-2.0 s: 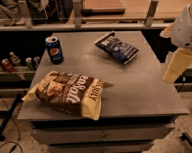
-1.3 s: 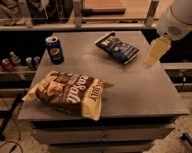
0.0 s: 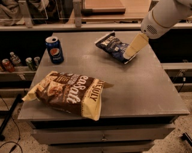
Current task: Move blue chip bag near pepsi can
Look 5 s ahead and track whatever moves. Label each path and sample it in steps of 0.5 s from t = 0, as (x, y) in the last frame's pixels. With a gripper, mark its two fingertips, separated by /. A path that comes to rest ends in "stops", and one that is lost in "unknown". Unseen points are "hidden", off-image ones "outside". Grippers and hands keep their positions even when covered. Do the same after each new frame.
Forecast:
blue chip bag: (117, 48) (117, 48) (117, 48) (117, 48) (117, 48) (118, 48) (119, 47) (121, 42) (120, 35) (115, 34) (110, 33)
robot gripper: (126, 57)/(130, 48) (117, 55)/(122, 46) (109, 52)/(114, 44) (108, 55)/(115, 45) (108, 57)/(115, 47) (111, 56)/(117, 47) (116, 53)/(119, 48) (120, 47)/(121, 44) (119, 40)/(121, 38) (115, 39)/(116, 37) (110, 39)/(111, 37)

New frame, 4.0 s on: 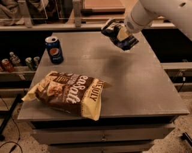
blue chip bag: (120, 35) (115, 34) (110, 33) (103, 33) (92, 33) (87, 33) (82, 32) (76, 33) (72, 34) (71, 34) (70, 34)
robot gripper: (119, 40)/(121, 38) (115, 39)/(116, 37) (110, 39)/(111, 37) (103, 39)/(105, 37) (93, 39)/(95, 37) (88, 38)/(89, 36) (82, 38)/(84, 36) (77, 39)/(78, 37) (73, 39)/(75, 37) (72, 39)/(74, 37) (71, 39)/(73, 37)

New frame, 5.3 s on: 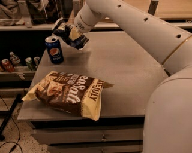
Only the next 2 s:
blue chip bag: (70, 34) (68, 40) (67, 42) stops
robot gripper: (71, 39)/(73, 37) (67, 45)/(71, 38) (67, 47)/(72, 38) (70, 47)/(75, 38) (73, 48)/(77, 38)

